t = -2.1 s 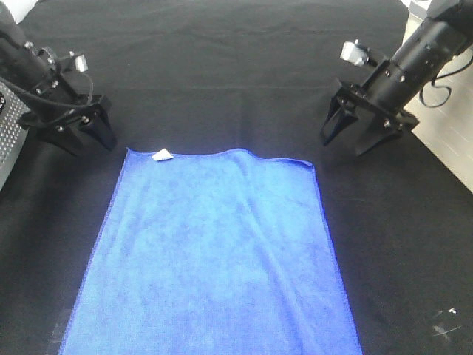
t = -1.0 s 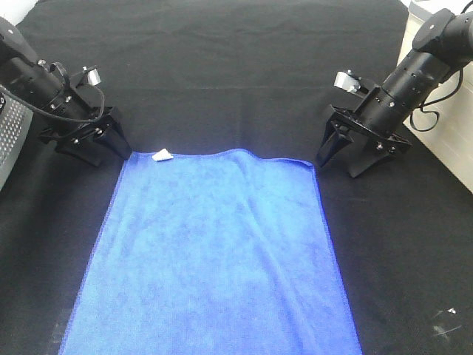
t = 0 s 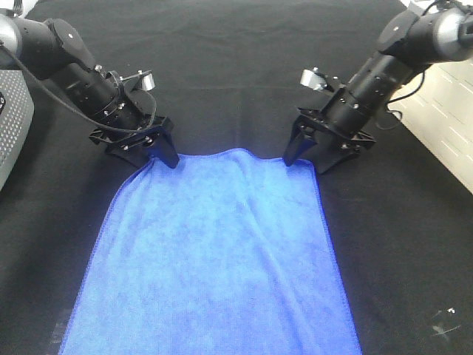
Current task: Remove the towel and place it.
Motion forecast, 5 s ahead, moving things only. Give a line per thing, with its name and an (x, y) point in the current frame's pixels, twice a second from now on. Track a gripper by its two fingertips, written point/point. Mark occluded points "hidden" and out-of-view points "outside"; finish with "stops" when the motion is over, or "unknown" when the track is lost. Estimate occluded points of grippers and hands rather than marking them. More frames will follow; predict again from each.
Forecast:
blue towel: (215, 262) (215, 262) (215, 263) (217, 256) (219, 250) (220, 240) (221, 229) (221, 228) (221, 227) (221, 230) (221, 235)
left gripper: (143, 167)/(174, 167) (144, 167)/(174, 167) (161, 168)/(166, 167) (158, 152)/(163, 150) (156, 135)/(160, 133) (153, 112)/(157, 109) (150, 84)/(155, 81) (154, 83)/(160, 79) (159, 82)/(164, 78) (161, 90)/(167, 87) (163, 103)/(169, 99)
right gripper: (287, 165)/(320, 173) (270, 167)/(307, 168) (288, 172)/(293, 172) (291, 146)/(295, 146) (294, 120)/(298, 120) (296, 96)/(300, 96) (296, 72)/(301, 72) (293, 75)/(297, 75) (290, 77)/(294, 77) (287, 85)/(291, 85) (286, 94)/(290, 94)

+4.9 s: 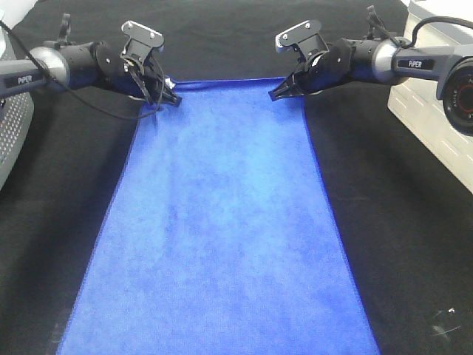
left gripper: (163, 101)/(168, 98) (161, 98)/(170, 94) (148, 83)/(165, 81) (86, 61)/(130, 72) outside outside outside outside outside outside outside
right gripper: (285, 94)/(290, 94) (288, 93)/(296, 95) (292, 88)/(310, 91) (302, 62)/(336, 55) outside outside outside outside outside outside outside

